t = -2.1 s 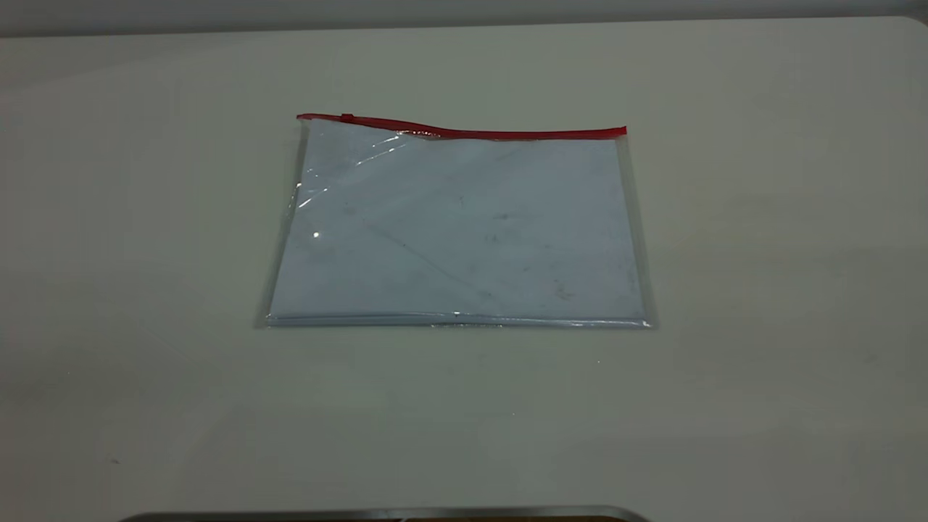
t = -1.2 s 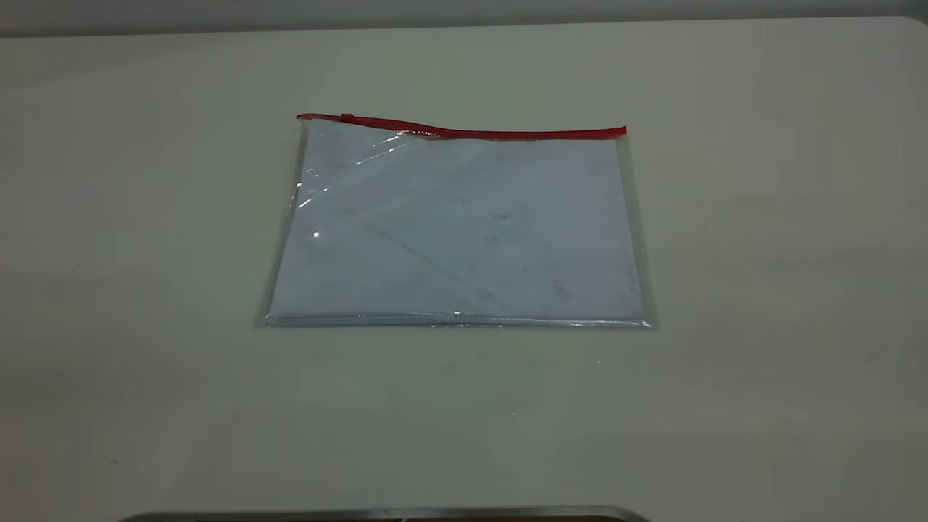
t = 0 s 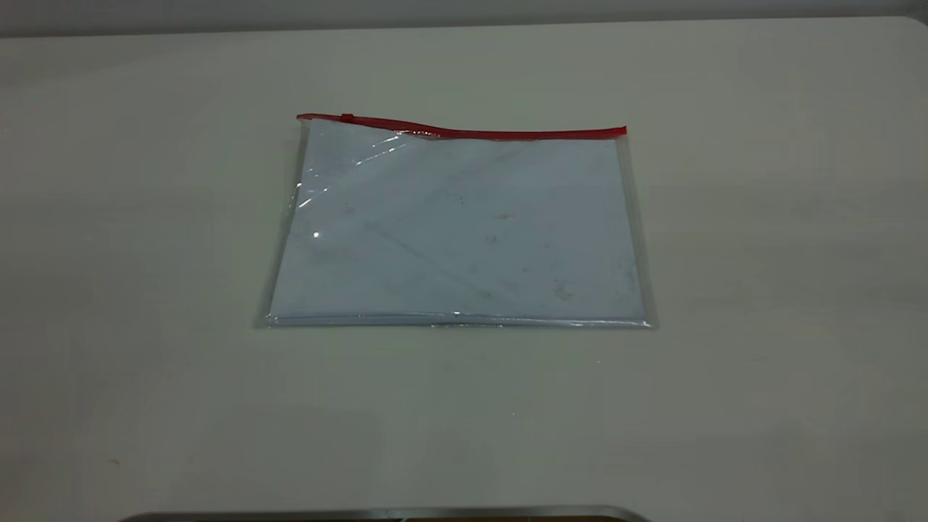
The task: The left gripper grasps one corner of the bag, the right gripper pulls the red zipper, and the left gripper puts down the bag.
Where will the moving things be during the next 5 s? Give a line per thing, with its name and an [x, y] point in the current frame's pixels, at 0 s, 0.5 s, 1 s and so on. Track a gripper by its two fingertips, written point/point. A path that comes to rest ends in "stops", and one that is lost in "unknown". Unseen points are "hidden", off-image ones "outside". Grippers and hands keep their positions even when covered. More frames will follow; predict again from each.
clear document bag with red zipper: [461, 228] [461, 228] [461, 228] [463, 227] [466, 227] [469, 226] [460, 215] [448, 201] stops
robot's left gripper: outside outside [88, 77]/[151, 84] [235, 111]/[278, 114] [306, 151]/[342, 148] [350, 145]/[369, 140] [361, 121]/[363, 121] [361, 96]/[362, 99] [360, 97]/[360, 100] [360, 100]/[360, 103] [366, 102]/[367, 105]
robot's right gripper: outside outside outside outside outside outside outside [417, 12]/[440, 14] [372, 68]/[395, 71] [364, 59]/[390, 60] [361, 69]/[384, 69]

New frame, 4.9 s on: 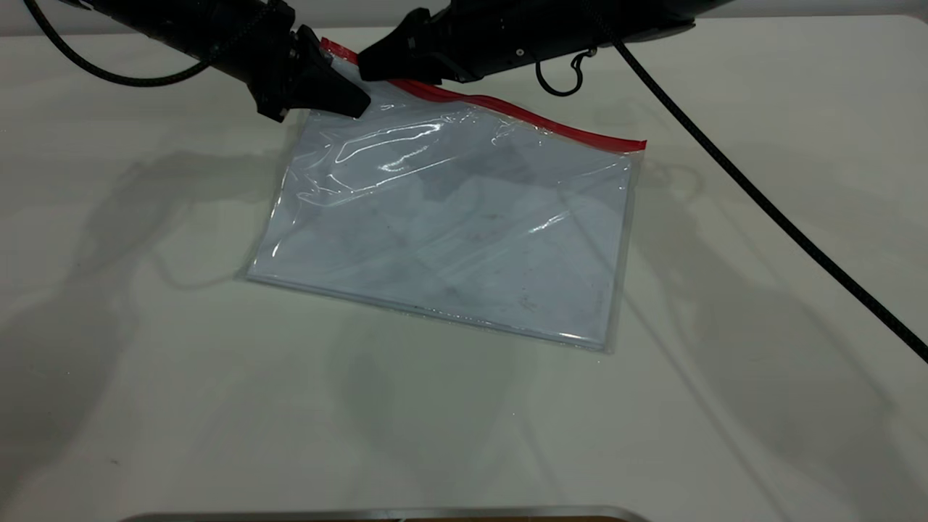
clear document bag with red zipper: [447, 204] [445, 205] [437, 193] [429, 181] [402, 166] [369, 145] [365, 132] [372, 147] [432, 243] [441, 260] [441, 260]
robot's left gripper: [366, 101]/[367, 105] [367, 101]/[367, 104] [380, 72]/[381, 75] [384, 23]/[385, 25] outside/[375, 1] outside outside outside [371, 67]/[383, 56] outside outside
robot's right gripper: [360, 66]/[385, 66] [371, 69]/[375, 69] [400, 46]/[401, 46] [432, 31]/[434, 31] [449, 52]/[450, 52] [508, 109]/[509, 109] [589, 147]/[591, 147] [590, 113]/[601, 115] outside outside outside

